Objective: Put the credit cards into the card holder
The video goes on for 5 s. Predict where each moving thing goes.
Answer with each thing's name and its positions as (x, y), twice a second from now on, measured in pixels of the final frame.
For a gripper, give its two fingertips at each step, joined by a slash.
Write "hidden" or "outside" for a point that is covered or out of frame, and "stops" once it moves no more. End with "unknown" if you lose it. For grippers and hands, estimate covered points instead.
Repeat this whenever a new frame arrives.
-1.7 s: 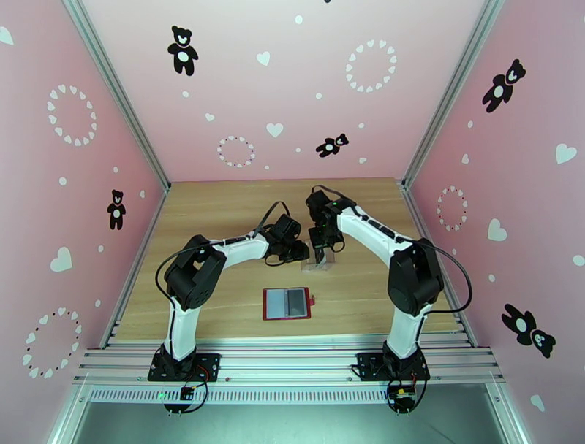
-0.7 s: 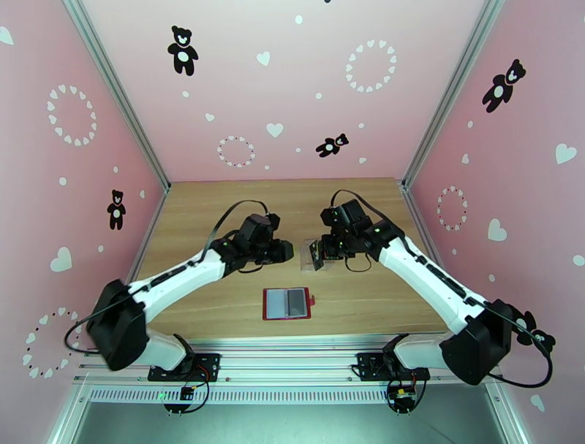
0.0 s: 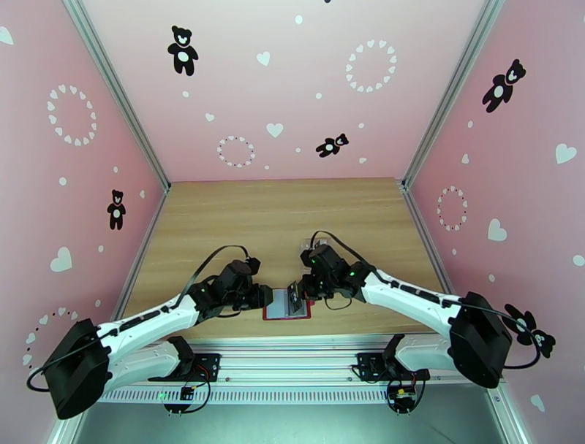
black credit card: (294, 296) (292, 299) (292, 300) (292, 300) (291, 301) (290, 301) (289, 301) (288, 303) (286, 304) (283, 304) (281, 304)
right gripper: (298, 290)/(300, 293) (295, 293)/(297, 297) (294, 294)/(296, 298) (295, 295)/(297, 299) (295, 295)/(297, 299) (295, 296)/(297, 299) (295, 297)/(296, 300) (293, 298)/(295, 302) (290, 298)/(292, 302) (287, 298)/(289, 302) (284, 296)/(288, 301)

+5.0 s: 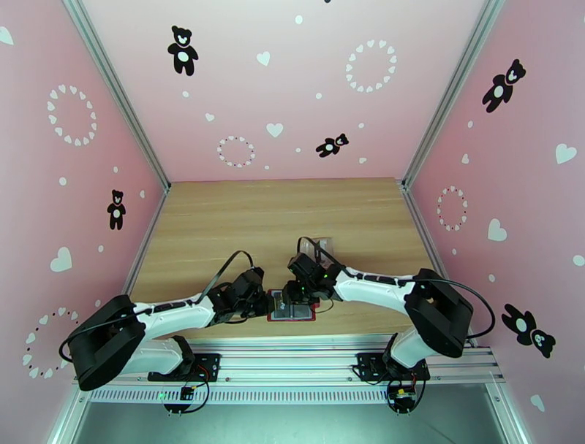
black credit card: (281, 304) (281, 304) (281, 304) (280, 304) (279, 304) (279, 304) (280, 302) (282, 300) (299, 301) stops
left gripper: (273, 309)/(272, 301) (273, 309)/(272, 302) (273, 310)/(272, 302) (273, 309)/(272, 301) (273, 309)/(272, 297) (275, 309)/(274, 299) (279, 307)/(278, 299) (284, 303)/(283, 296) (307, 301)/(306, 293) (307, 273)/(305, 265) (307, 256)/(305, 249)
right gripper: (284, 296)/(288, 301) (286, 298)/(289, 302) (287, 299)/(291, 303) (287, 300)/(290, 304) (286, 300)/(290, 304) (286, 300)/(290, 304) (287, 298)/(290, 303) (288, 292)/(291, 299) (322, 281)/(324, 289) (317, 258)/(321, 262) (314, 246)/(319, 248)

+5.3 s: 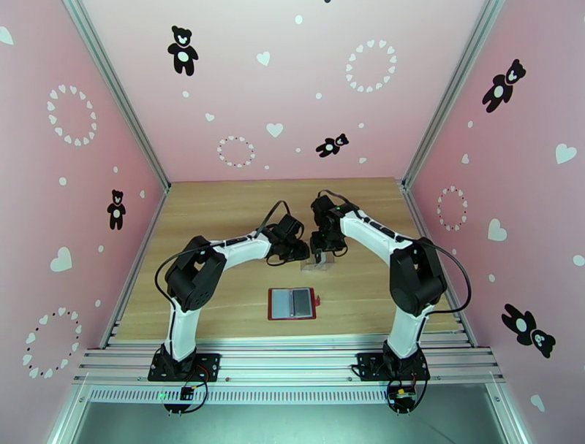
black credit card: (317, 253) (317, 253) (318, 253) (320, 253) (320, 253) (321, 252) (318, 261) (312, 275) (305, 290) (298, 301) (295, 301)
left gripper: (308, 256)/(306, 249) (309, 257)/(307, 249) (310, 257)/(308, 249) (310, 257)/(308, 249) (310, 257)/(309, 249) (311, 257)/(309, 249) (302, 266)/(300, 258) (287, 280)/(285, 272) (271, 295)/(271, 286) (274, 306)/(273, 298) (275, 305)/(274, 298)
right gripper: (314, 250)/(320, 250) (314, 252)/(321, 251) (316, 251)/(321, 251) (317, 250)/(321, 250) (318, 250)/(322, 250) (319, 250)/(322, 250) (317, 257)/(320, 258) (314, 269)/(316, 271) (311, 281)/(313, 285) (303, 292)/(304, 296) (300, 292)/(302, 296)

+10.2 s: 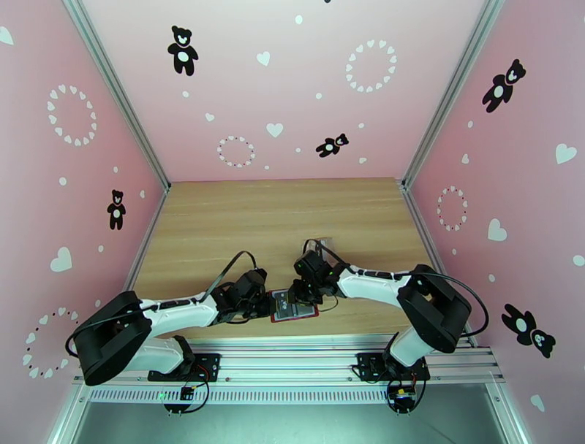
black credit card: (283, 305) (283, 305) (283, 305) (282, 305) (281, 305) (282, 302) (290, 298) (300, 297) stops
left gripper: (275, 310)/(274, 302) (275, 310)/(274, 302) (275, 310)/(274, 302) (275, 308)/(274, 297) (277, 307)/(277, 299) (282, 305)/(281, 297) (293, 298)/(293, 290) (304, 293)/(303, 285) (300, 283)/(299, 274) (300, 271)/(298, 262) (304, 262)/(303, 254)
right gripper: (288, 297)/(290, 301) (291, 295)/(294, 301) (290, 298)/(293, 302) (290, 298)/(293, 302) (289, 297)/(292, 302) (289, 295)/(292, 300) (301, 287)/(303, 294) (321, 280)/(323, 287) (320, 262)/(323, 267) (316, 249)/(321, 251) (316, 248)/(322, 249)

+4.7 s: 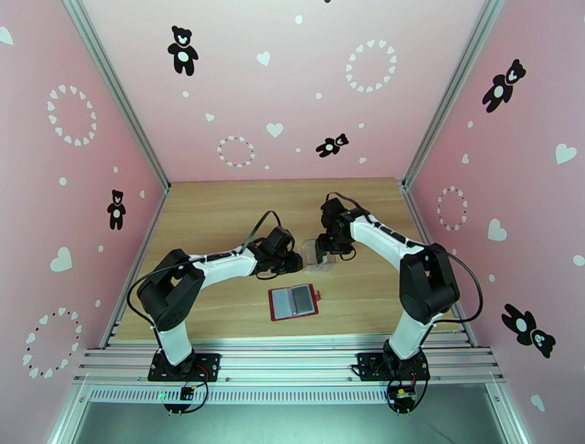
black credit card: (319, 253) (319, 253) (319, 253) (320, 253) (320, 253) (321, 253) (321, 253) (322, 253) (322, 252) (316, 261) (297, 293)
left gripper: (302, 267)/(300, 259) (306, 259)/(304, 250) (310, 258)/(308, 250) (310, 258)/(309, 250) (311, 258)/(309, 250) (311, 257)/(309, 250) (311, 257)/(310, 250) (312, 257)/(310, 249) (308, 257)/(306, 249) (291, 267)/(290, 258) (271, 306)/(271, 297)
right gripper: (316, 248)/(322, 249) (315, 248)/(322, 249) (315, 248)/(322, 249) (316, 250)/(322, 250) (317, 251)/(323, 251) (318, 251)/(323, 251) (319, 251)/(323, 251) (320, 250)/(324, 250) (321, 248)/(325, 248) (319, 256)/(322, 258) (302, 286)/(303, 290)

